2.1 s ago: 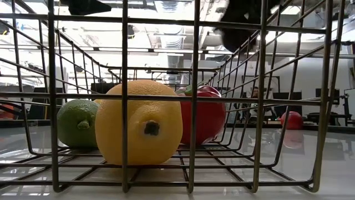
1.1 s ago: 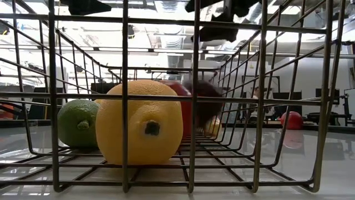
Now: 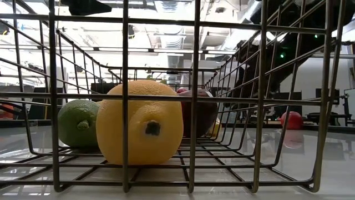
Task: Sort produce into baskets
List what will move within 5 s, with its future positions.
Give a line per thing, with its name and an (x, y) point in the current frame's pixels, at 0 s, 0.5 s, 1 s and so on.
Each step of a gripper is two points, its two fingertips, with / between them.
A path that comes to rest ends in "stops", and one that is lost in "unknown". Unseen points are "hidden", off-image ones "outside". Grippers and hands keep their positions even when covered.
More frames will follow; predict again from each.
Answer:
yellow banana: (207, 128) (212, 127) (232, 126) (231, 126) (230, 116) (224, 76) (217, 42) hidden hidden hidden hidden
robot's right gripper: (223, 104)/(232, 110) (203, 115)/(213, 116) (228, 119)/(237, 117) (226, 136)/(233, 132) (230, 119)/(234, 119) (241, 88)/(245, 89) (206, 38)/(213, 45) (217, 60)/(227, 64) (260, 102)/(271, 99) (276, 113)/(287, 107) (280, 117)/(290, 106)

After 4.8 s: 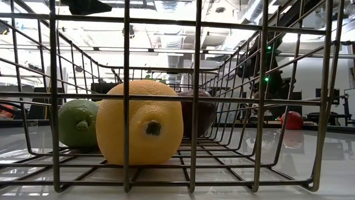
red tomato with dark leaves: (292, 121) (292, 119) (292, 115) (267, 91) (241, 51) (229, 81) (218, 111) (228, 110) (235, 109) stops
yellow lemon: (139, 123) (139, 123) (139, 123) (139, 123) (135, 123) (112, 122) (90, 121) stops
robot's left gripper: (112, 8)/outside (112, 7)/outside (112, 8)/outside (112, 7)/outside (115, 5)/outside (123, 3)/outside outside outside (112, 6)/outside (109, 1)/outside (107, 13)/(109, 6)
robot's right gripper: (275, 116)/(287, 107) (286, 126)/(296, 115) (292, 124)/(297, 114) (257, 100)/(265, 97) (222, 33)/(229, 51) outside/(203, 10) (228, 7)/(231, 28) (263, 63)/(255, 78) (271, 59)/(265, 72) (267, 52)/(267, 65) (282, 44)/(279, 59)

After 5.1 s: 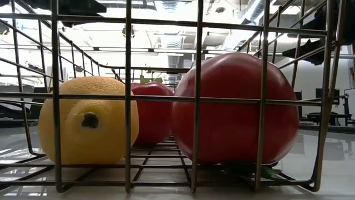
robot's left gripper: (105, 17)/(107, 9) (96, 27)/(99, 18) (88, 24)/(89, 13) (90, 30)/(91, 21) (94, 53)/(94, 52) stops
robot's right gripper: (286, 38)/(282, 55) (281, 39)/(281, 54) (279, 43)/(282, 56) (278, 47)/(282, 56) stops

